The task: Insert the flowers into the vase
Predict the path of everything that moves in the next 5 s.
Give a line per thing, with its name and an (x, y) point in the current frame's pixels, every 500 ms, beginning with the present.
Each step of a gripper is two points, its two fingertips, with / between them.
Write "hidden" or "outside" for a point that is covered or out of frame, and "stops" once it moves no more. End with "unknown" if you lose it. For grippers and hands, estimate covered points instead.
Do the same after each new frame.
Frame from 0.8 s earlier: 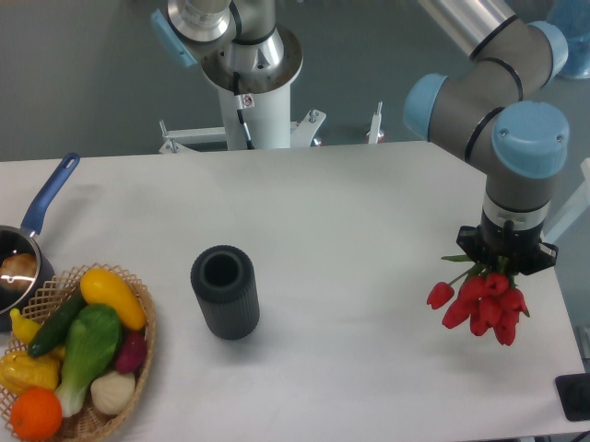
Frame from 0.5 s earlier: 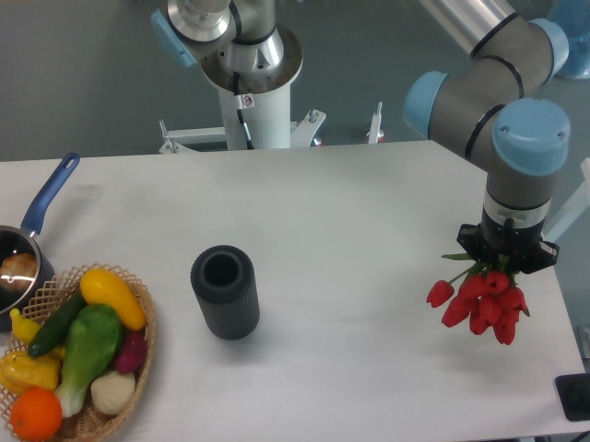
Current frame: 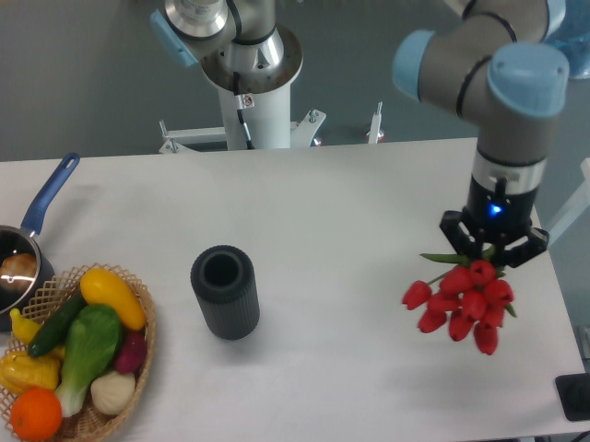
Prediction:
red tulip bouquet: (465, 295) (380, 276) (295, 231) (233, 171) (215, 156) (211, 166) (209, 177) (207, 189) (206, 204) (205, 220) (205, 234)
gripper: (486, 270)/(486, 270) (395, 270)/(395, 270) (316, 244)/(316, 244) (244, 182)/(244, 182) (223, 166)/(223, 166) (223, 183)/(223, 183) (221, 191)/(221, 191) (219, 201)/(219, 201) (222, 214)/(222, 214) (224, 226)/(222, 224) (218, 244)/(216, 242)

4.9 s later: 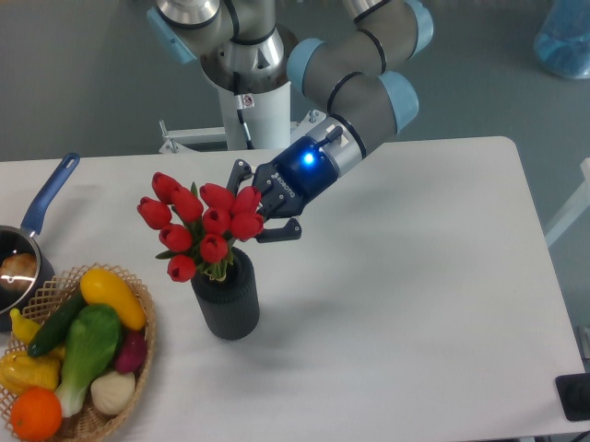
red tulip bouquet: (205, 234) (203, 238) (201, 243) (198, 248) (203, 247) (212, 243) (218, 245) stops
gripper: (217, 243)/(216, 241) (216, 245)/(215, 243) (216, 247)/(213, 243) (224, 256)/(206, 234) (228, 255)/(208, 231) (229, 252)/(209, 228) (241, 243)/(218, 219) (248, 245)/(224, 221) (258, 250)/(225, 217) (280, 249)/(239, 213) (384, 224)/(334, 201)

